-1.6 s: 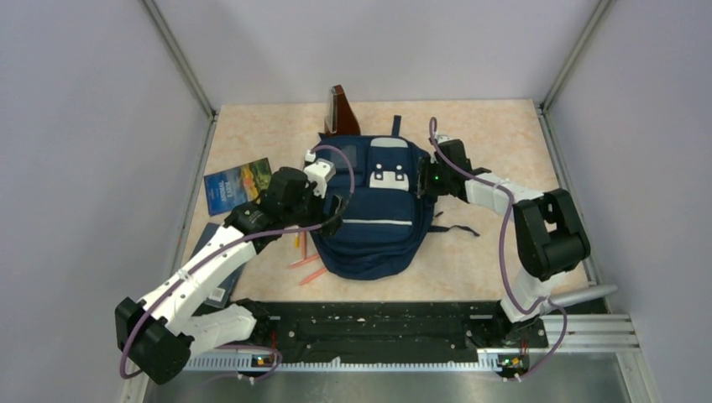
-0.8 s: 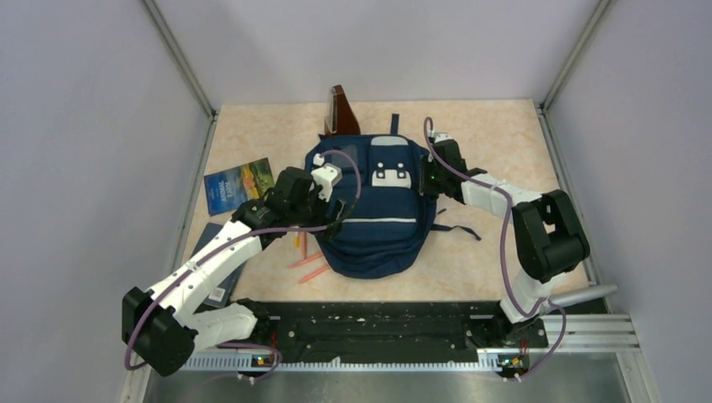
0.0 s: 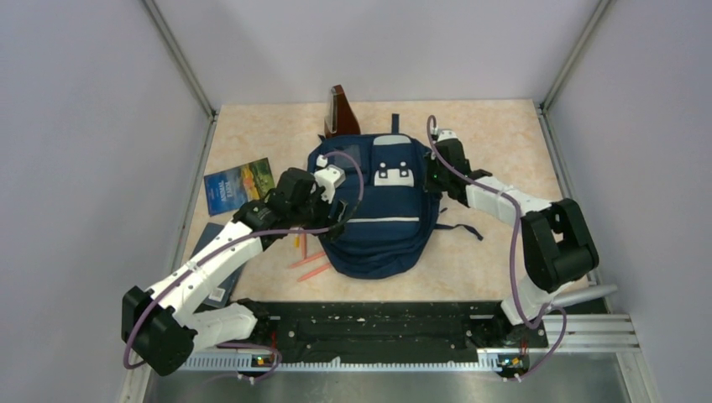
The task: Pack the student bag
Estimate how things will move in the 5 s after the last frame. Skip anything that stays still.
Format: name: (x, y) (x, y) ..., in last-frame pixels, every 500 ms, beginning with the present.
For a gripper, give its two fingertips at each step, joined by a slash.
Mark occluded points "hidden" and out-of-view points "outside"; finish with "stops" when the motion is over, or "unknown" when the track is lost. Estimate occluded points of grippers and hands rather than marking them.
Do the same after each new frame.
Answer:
robot's left gripper: (325, 217)/(345, 230) (356, 229)/(373, 246) (357, 227)/(373, 246) (356, 225)/(372, 243) (364, 231)/(368, 236) (369, 230)/(369, 230) (369, 229)/(369, 229) (369, 229)/(369, 229) (369, 229)/(370, 229) (370, 229)/(370, 229) (373, 224)/(373, 224)
robot's right gripper: (425, 181)/(427, 181) (429, 186)/(432, 186) (429, 188)/(435, 188) (427, 187)/(431, 187) (430, 185)/(430, 185) (433, 190)/(433, 190) (433, 195)/(433, 195) (431, 191)/(431, 191) (427, 191)/(428, 191) (425, 192)/(425, 192) (434, 194)/(434, 194)

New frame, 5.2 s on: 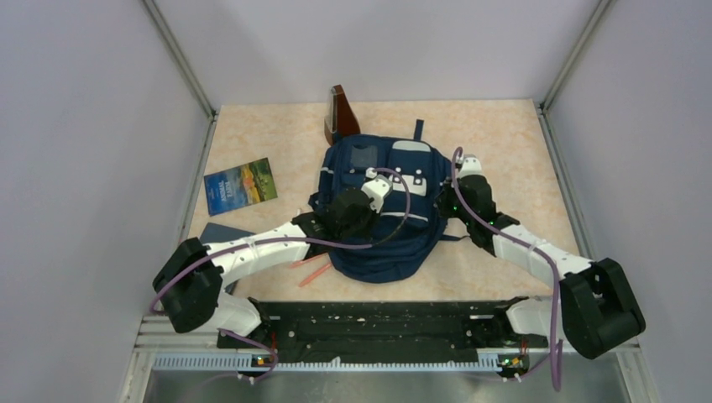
robot's left gripper: (376, 219)/(377, 219) (379, 225)/(379, 226) (389, 223)/(401, 245) (391, 219)/(402, 243) (399, 234)/(399, 234) stops
robot's right gripper: (437, 199)/(437, 199) (436, 204)/(436, 204) (436, 205)/(436, 205) (436, 204)/(436, 204) (437, 205)/(437, 205) (435, 217)/(435, 217) (435, 226)/(435, 226) (430, 205)/(446, 206) (425, 203)/(439, 204) (429, 197)/(432, 198) (441, 198)/(441, 198)

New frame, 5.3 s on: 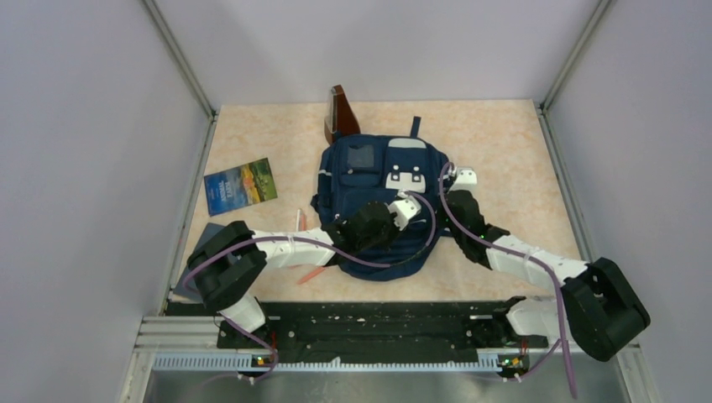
navy blue backpack: (384, 206) (384, 206) (384, 205) (383, 204) (383, 204) (383, 204) (387, 205) (402, 203) (409, 203) stops
robot's left gripper: (399, 228)/(399, 228) (398, 225)/(398, 226) (399, 224)/(399, 224) (389, 215)/(401, 228) (330, 217)/(355, 223) (317, 236)/(333, 234) (340, 238)/(340, 238) (369, 241)/(369, 241) (375, 242)/(382, 242) (333, 214)/(348, 212) (345, 220)/(358, 218)
robot's right gripper: (440, 206)/(440, 206) (433, 224)/(433, 224) (420, 241)/(420, 241) (414, 242)/(414, 242) (415, 242)/(415, 242) (415, 242)/(415, 242) (422, 241)/(422, 241) (412, 245)/(412, 245) (401, 245)/(401, 245) stops

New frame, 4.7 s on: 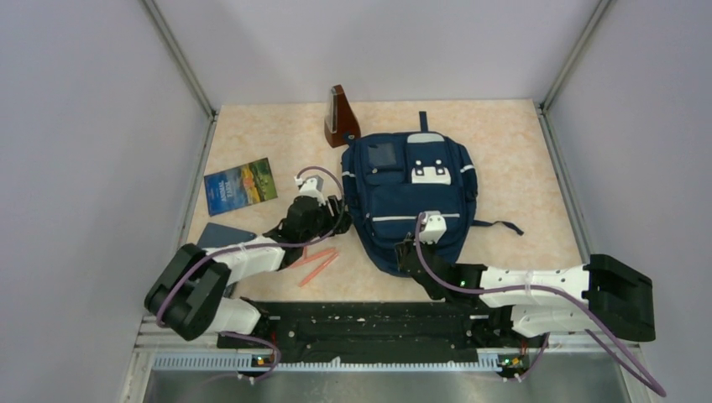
robot's left gripper: (337, 219)/(352, 217) (356, 220)/(359, 219) (360, 223)/(360, 223) (358, 229)/(358, 229) (357, 229)/(357, 229) (357, 230)/(357, 230) (355, 224)/(367, 233) (392, 235)/(404, 252) (398, 236)/(411, 261) (403, 245)/(415, 272) (397, 239)/(405, 252)
robot's right gripper: (398, 243)/(398, 243) (397, 243)/(397, 243) (379, 242)/(379, 242) (363, 220)/(363, 220) (359, 199)/(359, 199) (358, 183)/(358, 183) (375, 155)/(402, 154) (421, 189)/(448, 190) (426, 190)/(453, 191) stops

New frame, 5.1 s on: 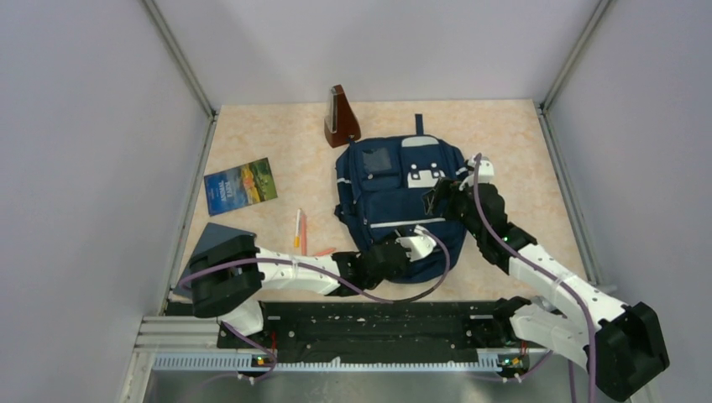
navy blue backpack: (403, 208) (402, 202) (400, 198) (400, 198) (399, 198) (394, 198) stops
robot's left gripper: (396, 235)/(404, 246) (391, 211)/(391, 211) (383, 190)/(383, 190) (378, 184)/(378, 184) (376, 184)/(376, 184) (341, 164)/(364, 176) (270, 165)/(294, 162) (255, 157)/(277, 156) (248, 160)/(270, 162) (247, 160)/(268, 162) (243, 165)/(265, 168)
robot's right gripper: (425, 194)/(451, 196) (428, 208)/(451, 204) (415, 214)/(438, 202) (420, 195)/(444, 185) (416, 185)/(441, 173) (430, 163)/(431, 163) (435, 166)/(435, 166) (432, 170)/(433, 170) stops

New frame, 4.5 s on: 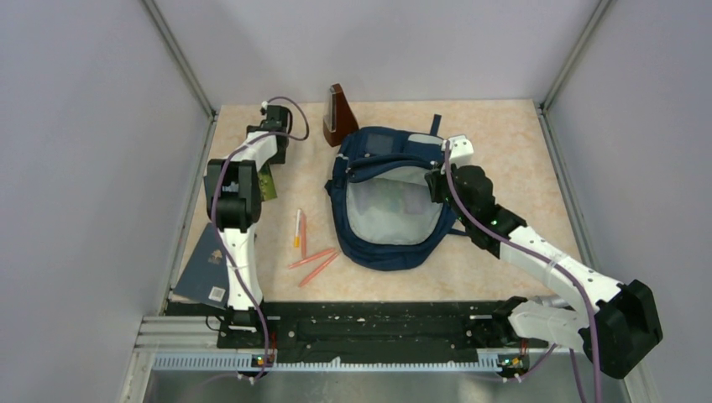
book with blue and green landscape cover: (239, 186) (237, 188) (234, 191) (234, 191) (232, 192) (230, 194) (224, 197) (215, 202) (209, 204) (212, 201) (242, 182)
robot's left gripper: (247, 160)/(268, 162) (243, 165)/(264, 168) (241, 163)/(263, 164) (244, 167)/(266, 168) (241, 168)/(262, 170) (237, 169)/(258, 170) (236, 173)/(253, 174) (242, 180)/(245, 179) (232, 181)/(236, 181) (221, 183)/(233, 181) (217, 165)/(217, 165)

